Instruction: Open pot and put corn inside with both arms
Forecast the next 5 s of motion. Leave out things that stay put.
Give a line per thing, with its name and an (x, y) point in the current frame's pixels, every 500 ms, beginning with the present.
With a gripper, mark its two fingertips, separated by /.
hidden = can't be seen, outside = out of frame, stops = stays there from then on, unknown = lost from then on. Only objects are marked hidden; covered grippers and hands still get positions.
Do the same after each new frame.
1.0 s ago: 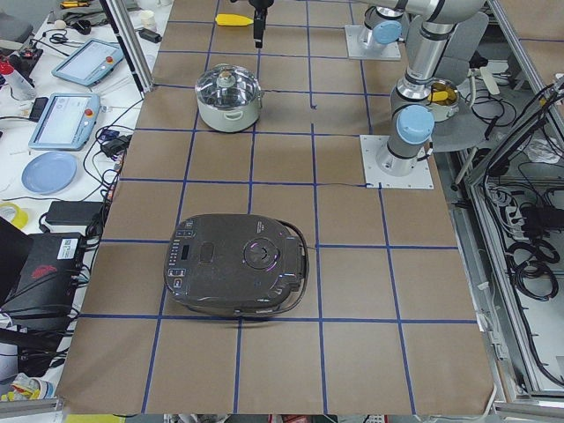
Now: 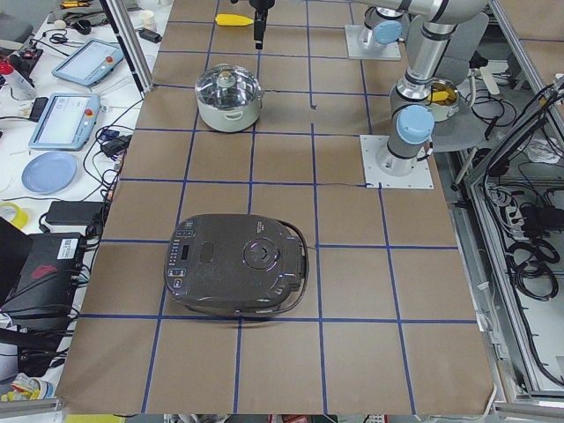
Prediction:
glass pot lid: (227, 85) (227, 85) (227, 85) (227, 85) (227, 85) (227, 84) (227, 84) (217, 91) (217, 119) (228, 160) (235, 172)
right gripper: (259, 49)/(259, 43) (256, 53)/(256, 47) (254, 56)/(254, 50) (241, 68)/(241, 61) (225, 84)/(225, 75) (224, 83)/(224, 75) (223, 82)/(223, 76) (214, 89)/(215, 83) (214, 117)/(215, 110) (224, 158)/(225, 151) (230, 171)/(232, 163)

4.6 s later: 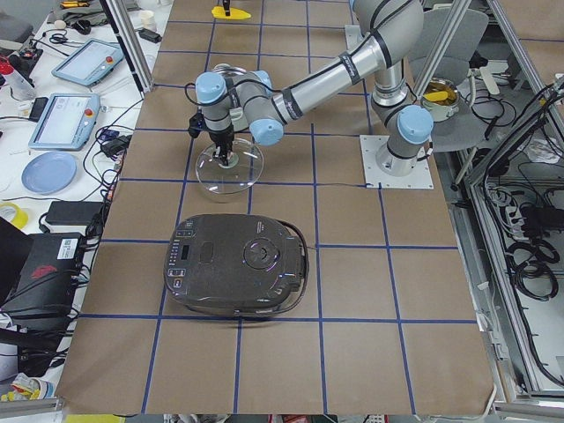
glass pot lid: (229, 166) (236, 173) (241, 179) stops
yellow corn cob: (231, 13) (225, 17) (222, 28) (229, 56) (233, 79) (229, 85) (227, 90) (227, 94) stops
left gripper: (227, 16)/(227, 11) (221, 20)/(222, 16) (218, 31)/(219, 26) (223, 59)/(224, 54) (226, 81)/(227, 75) (224, 88)/(225, 82) (221, 84)/(222, 78) (218, 71)/(220, 64) (216, 62)/(218, 55) outside outside
right gripper: (226, 164)/(227, 157) (231, 173)/(233, 165) (235, 170)/(237, 161) (232, 139)/(235, 130) (234, 109)/(236, 100) (246, 82)/(247, 75) (252, 70)/(252, 63) (252, 70)/(252, 63) (253, 69)/(253, 62) (255, 65)/(255, 58) (256, 62)/(256, 55)

